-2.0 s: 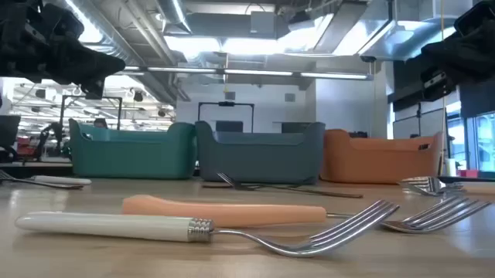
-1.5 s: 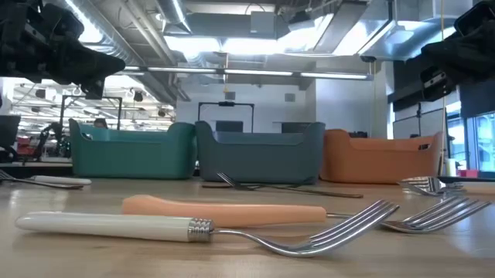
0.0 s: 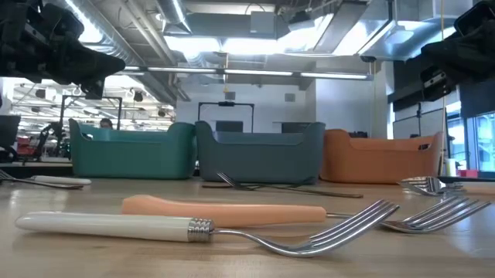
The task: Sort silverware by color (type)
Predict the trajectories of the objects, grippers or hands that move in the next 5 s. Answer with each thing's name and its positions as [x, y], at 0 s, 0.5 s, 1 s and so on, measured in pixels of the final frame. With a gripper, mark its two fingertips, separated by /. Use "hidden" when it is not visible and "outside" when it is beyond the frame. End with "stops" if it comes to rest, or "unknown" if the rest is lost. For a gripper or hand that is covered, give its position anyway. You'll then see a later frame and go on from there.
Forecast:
all-metal fork: [259, 185] [259, 185] [259, 185] [259, 185] [259, 185] [259, 185] [259, 185] [260, 185] [261, 185] [262, 177] [264, 143]
robot's left gripper: [122, 65]/[122, 64] [125, 58]/[125, 58] [127, 26]/[127, 26] [133, 24]/[132, 24] [138, 41]/[138, 41] [135, 32]/[135, 31] [133, 23]/[133, 23] stops
robot's right gripper: [427, 51]/[426, 51] [407, 55]/[407, 56] [378, 68]/[378, 69] [329, 69]/[329, 69] [280, 60]/[281, 60] [256, 116]/[260, 116] [257, 168]/[259, 166] [257, 187]/[259, 184] [258, 190]/[259, 189] [259, 185]/[259, 185] [258, 139]/[258, 139]

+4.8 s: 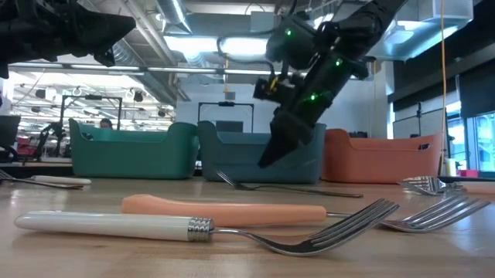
all-metal fork: [263, 164] [265, 111] [265, 119] [265, 127] hidden hidden hidden hidden hidden hidden hidden
robot's right gripper: [261, 163]/[261, 163] [259, 109]/[259, 109] [260, 105]/[261, 105] [259, 121]/[259, 121] [259, 149]/[259, 149] [264, 160]/[264, 160] [264, 160]/[264, 160] [262, 160]/[265, 158] [253, 136]/[256, 134] [262, 86]/[263, 88] [270, 127]/[272, 130]

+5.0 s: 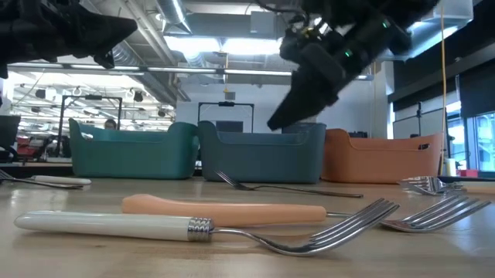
all-metal fork: [288, 188] [288, 188] [287, 187] [286, 187] [285, 187] [283, 187] [281, 159] [279, 112] [272, 80] [268, 101] hidden
robot's right gripper: [270, 127]/[272, 130] [267, 171]/[269, 173] [266, 187]/[268, 186] [267, 187]/[270, 186] [267, 193]/[269, 192] [267, 193]/[268, 192] [268, 161]/[269, 161] [265, 111]/[265, 111] [253, 64]/[253, 64] [259, 101]/[259, 101] [257, 142]/[257, 142]

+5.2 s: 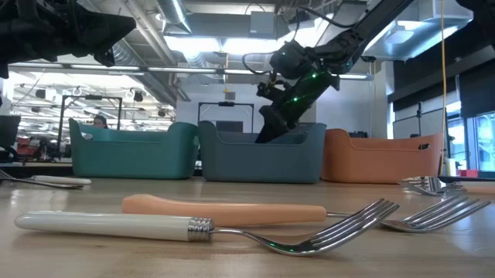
white-handled fork: [45, 179] [45, 179] [45, 179] [45, 179] [45, 179] [45, 179] [45, 179] [45, 179] [47, 180] [65, 171] [86, 166]
robot's left gripper: [134, 24]/[133, 23] [134, 23]/[133, 22] [155, 45]/[155, 44] [172, 47]/[172, 47] [146, 83]/[141, 78] [108, 113]/[102, 110] [65, 158]/[57, 161] [60, 179]/[50, 183] [56, 183]/[53, 184] [83, 164]/[80, 166] [99, 144]/[98, 144]
robot's right gripper: [256, 143]/[258, 143] [256, 106]/[259, 107] [285, 72]/[279, 76] [293, 8]/[284, 17] [292, 10]/[283, 19] [289, 35]/[282, 41] [289, 35]/[282, 41] [289, 35]/[282, 41] [289, 35]/[282, 41] outside/[298, 0] outside

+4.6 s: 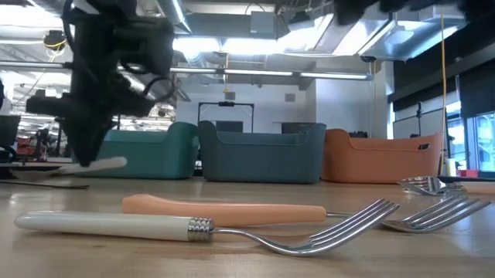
white-handled fork: [70, 168] [90, 165] [111, 161] [152, 184] [152, 184] [152, 184] [155, 183] [157, 179] [160, 150] [169, 102] [166, 96]
robot's left gripper: [89, 160]/[86, 161] [104, 139]/[103, 139] [120, 106]/[119, 106] [139, 136]/[137, 136] [151, 153]/[141, 153] [144, 171]/[136, 173] [142, 189]/[135, 190] [139, 186]/[138, 186] [147, 153]/[146, 153] [152, 96]/[152, 96] [150, 92]/[150, 92]

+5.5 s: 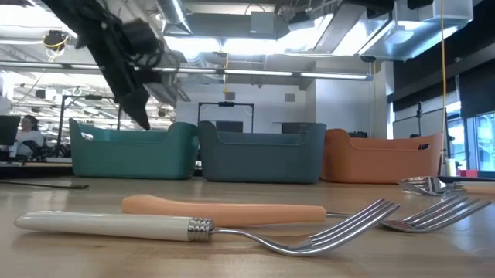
white-handled fork: [206, 229] [206, 229] [206, 229] [206, 229] [206, 229] [206, 229] [206, 229] [200, 229] [195, 231] [184, 231] [184, 231]
orange-handled fork: [303, 214] [303, 214] [303, 214] [303, 214] [303, 214] [303, 214] [303, 214] [294, 214] [281, 212] [265, 209] [300, 131]
robot's left gripper: [145, 129]/[145, 129] [136, 156]/[137, 157] [135, 140]/[138, 142] [164, 101]/[164, 99] [179, 70]/[175, 64] [177, 92]/[168, 87] [158, 116]/[150, 112] [150, 112]/[141, 106] [152, 112]/[144, 106] [152, 113]/[144, 107] [146, 112]/[136, 105]
robot's right gripper: outside [328, 9]/[321, 15] [328, 6]/[320, 13] [328, 6]/[321, 13] [328, 5]/[321, 12] [314, 19]/[305, 28] [295, 94]/[278, 103] [327, 216]/[303, 215] [316, 230]/[304, 226] [302, 220]/[300, 219] [310, 136]/[310, 136]

